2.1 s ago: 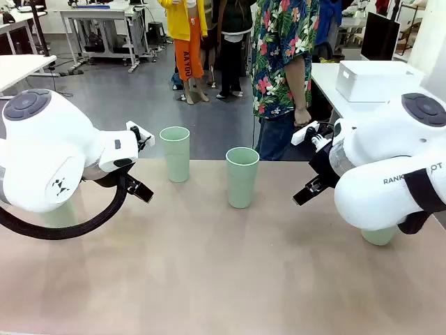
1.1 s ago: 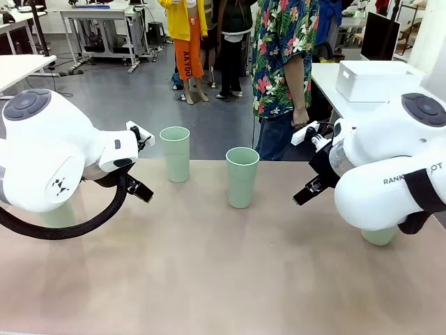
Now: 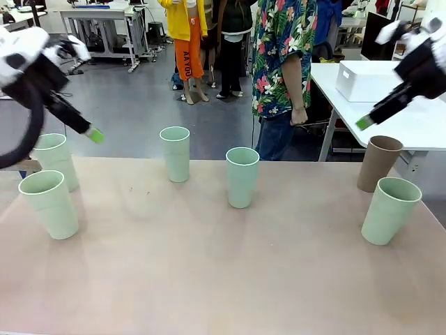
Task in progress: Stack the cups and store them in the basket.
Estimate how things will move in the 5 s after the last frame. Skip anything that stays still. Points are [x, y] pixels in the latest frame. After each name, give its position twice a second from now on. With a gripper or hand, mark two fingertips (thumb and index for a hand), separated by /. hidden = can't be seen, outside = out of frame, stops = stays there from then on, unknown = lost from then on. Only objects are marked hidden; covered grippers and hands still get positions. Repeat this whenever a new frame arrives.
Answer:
hand on the left: [307, 119]/[302, 123] [307, 119]/[302, 123] [307, 119]/[303, 123] [308, 119]/[303, 123] [308, 119]/[304, 124] [308, 119]/[304, 124] [308, 119]/[304, 124] [299, 115]/[294, 119] [289, 111]/[285, 115] [259, 115]/[254, 119] [222, 128]/[216, 133]
robot's left gripper: [99, 140]/[88, 126] [31, 126]/[35, 113] [30, 123]/[39, 110] [38, 125]/[46, 111] stops
robot's right gripper: [376, 112]/[359, 126] [433, 106]/[429, 119] [442, 112]/[443, 124] [439, 117]/[441, 127] stops

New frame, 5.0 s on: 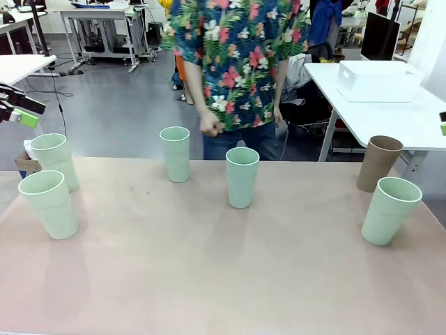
hand on the left: [222, 128]/[216, 133] [207, 130]/[202, 135] [193, 132]/[189, 137] [182, 133]/[179, 138] [178, 134]/[175, 139] [175, 133]/[172, 138] [182, 133]/[179, 138] [184, 133]/[181, 138] stops
hand on the right: [277, 123]/[279, 126] [270, 129]/[272, 132] [264, 135]/[266, 138] [261, 139]/[263, 142] [263, 140]/[266, 144] [258, 138]/[260, 142] [260, 140]/[262, 144] stops
robot's left gripper: [37, 124]/[45, 110] [37, 124]/[45, 110] [37, 124]/[45, 110] [37, 124]/[45, 110] [37, 124]/[45, 110] [37, 124]/[45, 110] [38, 119]/[44, 107] [38, 111]/[45, 101] [11, 121]/[21, 108] [2, 139]/[15, 127] [2, 139]/[15, 126]
robot's right gripper: [440, 119]/[441, 129] [440, 119]/[441, 129] [440, 119]/[441, 129] [440, 119]/[441, 129] [440, 119]/[441, 129] [440, 119]/[441, 129] [430, 112]/[432, 120] [416, 106]/[421, 112] [425, 124]/[433, 132] [424, 141]/[432, 150] [424, 142]/[432, 150]

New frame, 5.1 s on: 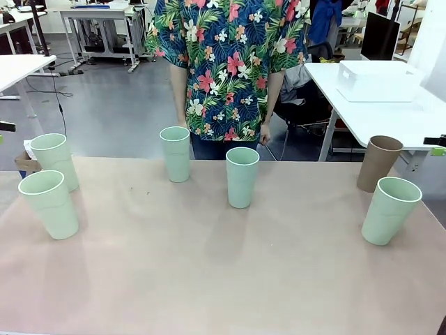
robot's left gripper: [3, 140]/[16, 128] [13, 155]/[27, 144] [21, 161]/[35, 150] [23, 165]/[37, 153] [24, 168]/[39, 155] [31, 171]/[45, 157] [39, 171]/[52, 157] [46, 171]/[58, 157] [49, 172]/[62, 157] [51, 172]/[64, 157] [53, 172]/[66, 157]
robot's right gripper: [423, 142]/[431, 150] [401, 145]/[410, 157] [394, 154]/[403, 166] [391, 155]/[400, 167] [387, 156]/[395, 166] [385, 156]/[393, 166] [387, 156]/[394, 167] [386, 157]/[394, 167] [380, 157]/[387, 167] stops

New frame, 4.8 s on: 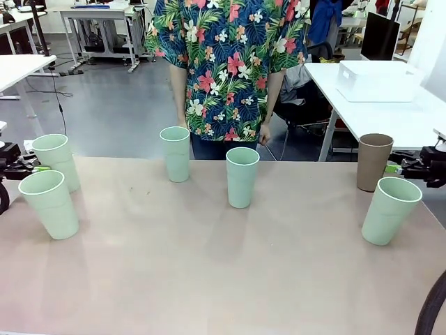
light green cup: [57, 163] [58, 163] [59, 163] [59, 164] [60, 165] [61, 165] [61, 165] [61, 162] [56, 148] [51, 131] [48, 122]
brown cup: [374, 162] [374, 163] [374, 164] [373, 165] [372, 166] [371, 166] [369, 166] [372, 164] [382, 151] [394, 134] [405, 123]
robot's left gripper: [52, 172]/[65, 157] [54, 172]/[67, 158] [56, 173]/[69, 159] [59, 174]/[72, 160] [62, 174]/[75, 160] [65, 175]/[78, 162] [72, 171]/[78, 164] [67, 170]/[78, 158] [65, 168]/[77, 156] [59, 144]/[71, 131] [54, 129]/[66, 114]
robot's right gripper: [377, 157]/[385, 167] [376, 159]/[384, 169] [371, 161]/[381, 171] [365, 161]/[375, 171] [364, 162]/[375, 172] [362, 162]/[372, 171] [361, 163]/[366, 168] [363, 160]/[373, 169] [365, 158]/[375, 167] [385, 126]/[395, 138] [392, 118]/[402, 130]

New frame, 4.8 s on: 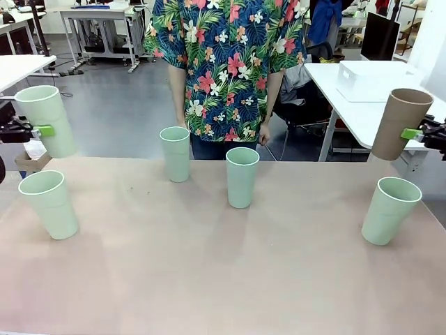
light green cup: [47, 121] [48, 123] [50, 128] [55, 134] [56, 137] stops
brown cup: [401, 124] [413, 121] [417, 134] [425, 146] [432, 147] stops
hand on the left: [185, 132]/[182, 137] [186, 132]/[182, 137] [186, 132]/[183, 137] [186, 132]/[183, 137] [187, 132]/[183, 137] [187, 132]/[183, 137] [187, 132]/[183, 138] [185, 134]/[181, 139] [147, 135]/[144, 142] [101, 143]/[87, 146] [65, 159]/[35, 161]
hand on the right: [260, 141]/[262, 144] [260, 141]/[263, 144] [261, 141]/[263, 145] [261, 142]/[263, 146] [261, 143]/[263, 146] [261, 143]/[263, 147] [262, 144]/[264, 147] [263, 145]/[265, 149] [305, 151]/[313, 153] [356, 155]/[378, 160] [372, 168]/[406, 169]
robot's left gripper: [55, 132]/[67, 117] [53, 131]/[66, 116] [63, 141]/[77, 125] [65, 147]/[82, 131] [64, 150]/[84, 133] stops
robot's right gripper: [391, 119]/[402, 131] [402, 114]/[413, 127] [410, 129]/[424, 145] [414, 141]/[432, 158] [423, 139]/outside stops

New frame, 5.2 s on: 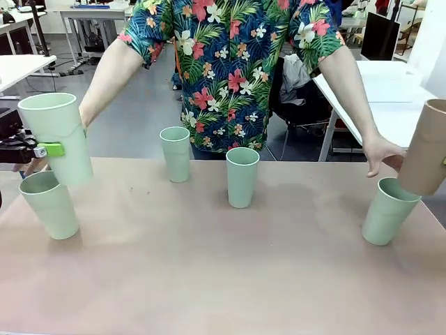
light green cup: [51, 204] [51, 204] [51, 204] [61, 194] [49, 104] [34, 21] [33, 36] [34, 57] [40, 99] [45, 108] [47, 112]
light green cup: [390, 211] [390, 211] [389, 208] [380, 185] [403, 101] [431, 26] [439, 45] [445, 67] [443, 107] [442, 114] [441, 117]
hand on the left: [52, 167]/[15, 170] [53, 174]/[18, 178] [53, 180]/[26, 176] [65, 168]/[29, 175] [59, 84]/[29, 87] [50, 3]/[28, 0] [48, 4]/[26, 0] [45, 14]/[21, 9] [40, 56]/[6, 55] [37, 59]/[10, 51] [122, 96]/[91, 108]
hand on the right: [369, 176]/[407, 173] [368, 186]/[411, 179] [370, 187]/[412, 177] [364, 165]/[409, 154] [387, 82]/[423, 74] [413, 8]/[438, 1] [425, 20]/[442, 8] [433, 37]/[445, 20] [433, 70]/[445, 53] [440, 66]/[444, 37] [324, 114]/[339, 122]

